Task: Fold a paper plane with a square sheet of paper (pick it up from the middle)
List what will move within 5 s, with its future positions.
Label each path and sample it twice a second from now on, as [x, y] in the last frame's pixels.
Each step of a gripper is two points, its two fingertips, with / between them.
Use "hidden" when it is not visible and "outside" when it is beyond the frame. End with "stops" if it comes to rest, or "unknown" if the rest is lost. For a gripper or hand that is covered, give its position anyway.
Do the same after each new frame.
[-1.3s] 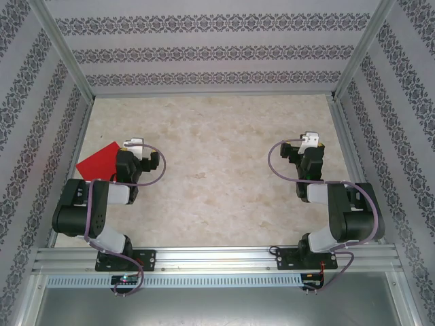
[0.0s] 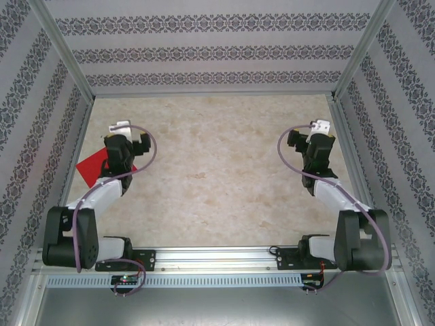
red square paper sheet: [106, 168] [106, 168] [106, 168] [106, 168] [145, 165] [186, 173] [186, 173] [186, 173] [197, 175] [207, 178] [215, 179]
robot's left gripper: [118, 136]/[143, 133] [107, 156]/[129, 144] [108, 166]/[127, 152] [115, 170]/[133, 156] [152, 171]/[172, 161] [191, 177]/[211, 168] [147, 169]/[164, 152] [140, 174]/[158, 159] [142, 181]/[160, 166] [148, 184]/[165, 169] [149, 185]/[167, 170]
robot's right gripper: [296, 129]/[321, 134] [284, 125]/[305, 135] [267, 139]/[286, 148] [266, 140]/[286, 149] [268, 143]/[288, 152] [261, 148]/[281, 156] [192, 170]/[204, 170] [189, 181]/[201, 181] [221, 185]/[236, 184] [207, 179]/[229, 172] [209, 185]/[229, 178]

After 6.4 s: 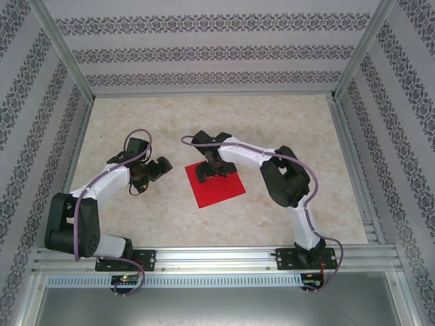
red square paper sheet: [215, 179] [215, 179] [215, 179] [215, 179] [217, 181] [217, 181] [217, 181] [215, 180] [213, 180] [210, 172] [207, 163]
robot's left gripper: [150, 185]/[168, 170] [151, 186]/[169, 172] [151, 187]/[169, 173] [152, 187]/[170, 173] [174, 185]/[185, 178] [196, 183]/[197, 183] [196, 183]/[197, 183] [196, 183]/[197, 183] [197, 183]/[197, 183] [194, 181]/[197, 180] [185, 180]/[197, 170]
robot's right gripper: [205, 181]/[226, 174] [206, 182]/[225, 176] [208, 181]/[225, 176] [211, 180]/[224, 177] [220, 178]/[233, 176] [220, 175]/[234, 174] [220, 178]/[233, 178] [214, 179]/[228, 179] [211, 182]/[226, 181] [213, 180]/[220, 180] [209, 164]/[214, 167]

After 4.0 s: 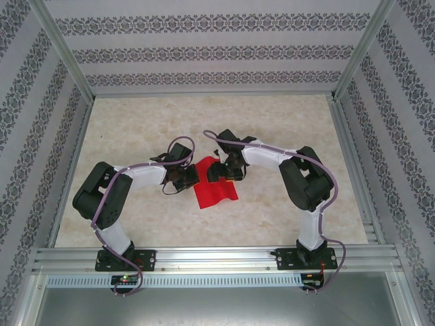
red square paper sheet: [213, 180] [210, 172] [207, 163] [205, 161] [204, 159] [203, 158] [211, 165] [218, 173] stops
robot's left gripper: [197, 183]/[197, 183] [194, 182]/[197, 180] [185, 181]/[197, 170] [195, 165]/[199, 159] [197, 158]/[197, 157] [198, 154]/[198, 154] [212, 155]/[212, 155] [217, 174]/[217, 174] [212, 177]/[212, 176] [211, 179]/[211, 179] [200, 181]/[211, 177]
robot's right gripper: [211, 182]/[226, 181] [213, 181]/[220, 181] [210, 164]/[214, 167] [207, 156]/[211, 161] [210, 155]/[214, 161] [222, 157]/[236, 167] [227, 156]/[243, 165] [230, 161]/[246, 169] [219, 170]/[231, 174] [220, 174]/[230, 177] [222, 176]/[230, 178]

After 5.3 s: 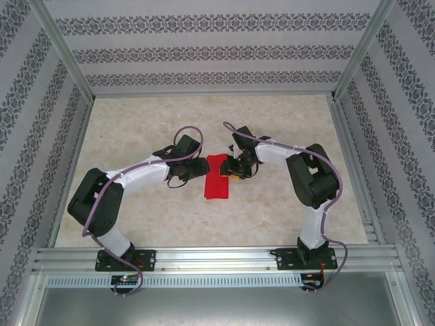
robot's left gripper: [194, 174]/[205, 170] [190, 175]/[202, 170] [191, 173]/[205, 168] [196, 171]/[206, 167] [206, 175]/[211, 172] [210, 175]/[213, 174] stops
robot's right gripper: [222, 176]/[231, 178] [223, 176]/[231, 178] [223, 176]/[232, 178] [223, 176]/[232, 179] [223, 177]/[232, 179] [223, 177]/[232, 179] [222, 175]/[231, 177] [225, 168]/[226, 168] [218, 175]/[218, 175] [220, 177]/[220, 177] [233, 179]/[233, 179]

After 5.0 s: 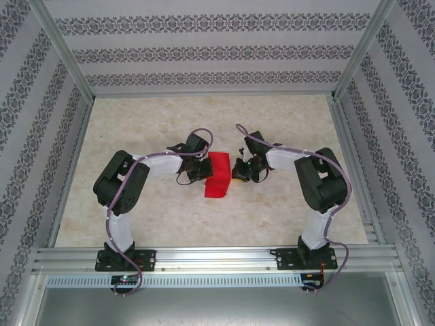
robot's right gripper: [232, 179]/[233, 179] [221, 170]/[221, 170] [234, 169]/[234, 169] [218, 159]/[218, 159] [228, 160]/[228, 160] [233, 155]/[233, 155] [220, 179]/[220, 180] [225, 189]/[225, 189] [220, 183]/[220, 183] [222, 194]/[222, 194] [228, 180]/[228, 180]

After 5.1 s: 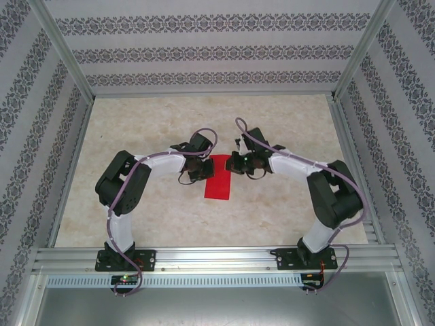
red square paper sheet: [218, 177] [218, 177] [230, 177] [238, 178] stops
robot's left gripper: [210, 177]/[211, 177] [203, 179]/[203, 179] [215, 185]/[215, 185] [236, 192]/[236, 192] stops
robot's right gripper: [225, 170]/[226, 170] [223, 166]/[223, 166] [249, 175]/[249, 175] [244, 180]/[245, 180] [243, 185]/[243, 186] [243, 186]/[243, 186] [243, 185]/[243, 185] [242, 186]/[242, 186] [251, 177]/[251, 177] [259, 168]/[259, 168] [253, 175]/[253, 175]

